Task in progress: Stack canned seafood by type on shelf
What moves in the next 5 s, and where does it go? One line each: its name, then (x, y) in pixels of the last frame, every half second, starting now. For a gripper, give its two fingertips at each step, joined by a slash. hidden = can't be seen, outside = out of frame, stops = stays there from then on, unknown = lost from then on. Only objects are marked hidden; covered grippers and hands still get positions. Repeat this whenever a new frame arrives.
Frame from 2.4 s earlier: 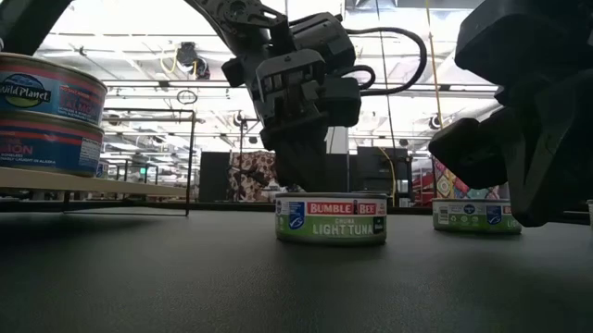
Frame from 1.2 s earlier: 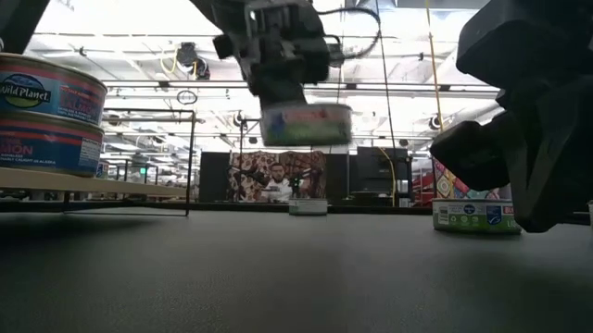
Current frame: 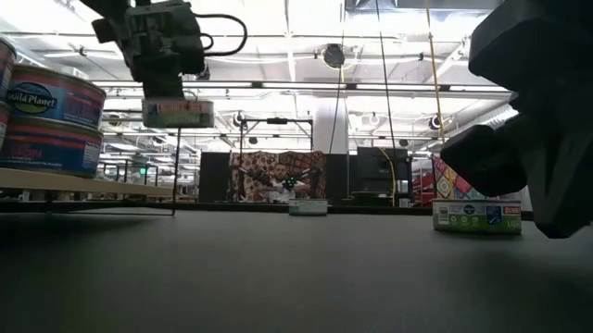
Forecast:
green tuna can: (178, 114) (162, 116) (138, 127) (129, 162) (133, 170) stops
left gripper: (165, 107)/(180, 106) (149, 107)/(167, 106) (125, 115)/(143, 114) (112, 144)/(130, 144) (107, 144)/(130, 144) (113, 104)/(135, 102) (172, 44)/(175, 42) (183, 56)/(185, 54) (183, 56)/(185, 54) (183, 56)/(185, 54) (193, 59)/(196, 56)
right gripper: (550, 238)/(565, 237) (543, 235)/(558, 234) (543, 234)/(558, 233) (542, 232)/(557, 231) (540, 228)/(555, 227) (395, 143)/(404, 142) (247, 96)/(250, 93) (163, 135)/(165, 130) (132, 147)/(134, 143) (128, 161)/(130, 157) (183, 158)/(186, 154)

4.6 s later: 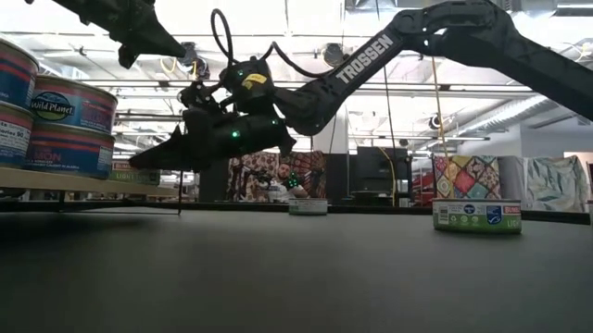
green tuna can: (476, 216) (476, 216) (476, 216) (476, 216) (476, 216) (450, 216) (387, 213) (354, 212) (348, 196) (327, 153) (306, 111)
left gripper: (183, 56)/(185, 54) (197, 60)/(200, 57) (221, 67)/(223, 63) (283, 108)/(287, 102) (345, 149)/(352, 142) (369, 184)/(388, 174) (338, 203)/(371, 191) (324, 208)/(347, 200) (321, 188)/(332, 185) (299, 146)/(311, 142) (278, 104)/(290, 100)
right gripper: (129, 164)/(131, 160) (209, 155)/(212, 152) (338, 140)/(343, 138) (419, 169)/(424, 167) (500, 198)/(506, 197) (510, 217)/(516, 217) (424, 219)/(430, 219) (386, 219)/(391, 220) (391, 223)/(397, 225) (395, 223)/(400, 225) (398, 223)/(402, 226)

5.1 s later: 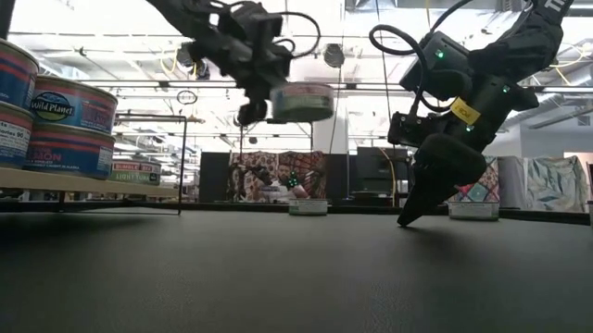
green tuna can: (302, 103) (227, 96) (153, 100) (107, 116) (89, 132) (87, 141) (90, 143) (87, 153) (83, 166) stops
left gripper: (274, 95)/(285, 92) (201, 88)/(212, 84) (127, 90)/(140, 86) (80, 104)/(92, 102) (62, 119)/(74, 116) (60, 127)/(72, 125) (63, 129)/(75, 127) (62, 137)/(74, 134) (62, 140)/(82, 136) (121, 89)/(133, 85) (188, 58)/(194, 55)
right gripper: (398, 223)/(403, 226) (398, 223)/(403, 226) (397, 223)/(402, 226) (395, 223)/(400, 226) (395, 222)/(399, 225) (394, 221)/(399, 223) (393, 220)/(397, 223) (393, 220)/(397, 223) (393, 220)/(397, 223) (336, 149)/(339, 153) (242, 127)/(243, 131)

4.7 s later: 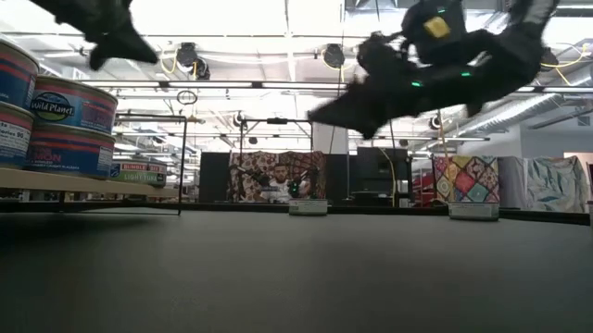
green tuna can: (137, 173) (137, 173) (137, 173) (137, 173) (137, 173) (136, 173) (128, 172) (120, 172) stops
left gripper: (150, 63)/(158, 60) (214, 55)/(218, 51) (218, 54)/(221, 50) (219, 56)/(222, 52) (220, 58)/(223, 53) (221, 59)/(224, 54) (221, 59)/(224, 54) (221, 58)/(224, 54) (219, 65)/(222, 60) (241, 89)/(246, 83) (264, 126)/(271, 120)
right gripper: (308, 114)/(309, 118) (198, 135)/(199, 140) (163, 158)/(164, 163) (161, 158)/(162, 162) (158, 158)/(159, 162) (155, 159)/(156, 164) (149, 167)/(150, 172) (143, 176)/(145, 180) (200, 174)/(203, 178) (295, 156)/(298, 160) (347, 139)/(349, 143)

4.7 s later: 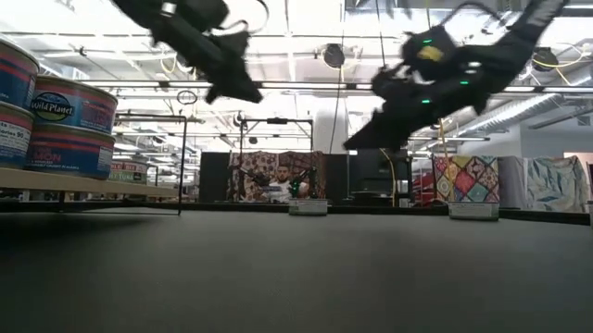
green tuna can: (308, 207) (308, 207) (308, 207) (310, 207) (314, 208) (315, 207) (317, 195) (312, 165) (270, 119) (195, 78) (146, 86)
left gripper: (257, 103)/(262, 97) (269, 141)/(277, 135) (282, 180)/(292, 173) (292, 203)/(303, 197) (295, 203)/(306, 200) (297, 201)/(307, 199) (301, 186)/(310, 185) (297, 158)/(306, 156) (256, 112)/(268, 111) (182, 71)/(198, 70) (133, 78)/(151, 77)
right gripper: (343, 144)/(346, 149) (350, 135)/(352, 140) (356, 125)/(358, 130) (361, 120)/(362, 125) (361, 121)/(362, 126) (361, 121)/(362, 126) (361, 121)/(362, 126) (362, 122)/(363, 127) (364, 124)/(365, 129) (363, 122)/(365, 127) (362, 119)/(364, 124)

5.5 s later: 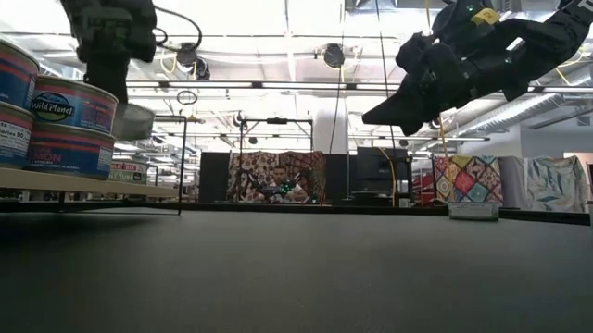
green tuna can: (121, 121) (116, 144) (121, 146) (125, 150) (124, 150) (124, 149) (123, 149) (120, 149) (121, 150) (125, 151) (129, 152)
left gripper: (107, 113)/(124, 111) (104, 137)/(119, 136) (106, 138)/(122, 137) (108, 135)/(126, 134) (130, 132)/(138, 133) (134, 140)/(141, 140) (129, 142)/(137, 142) (125, 142)/(133, 142) (126, 138)/(134, 138) (132, 133)/(139, 133) (139, 127)/(144, 127)

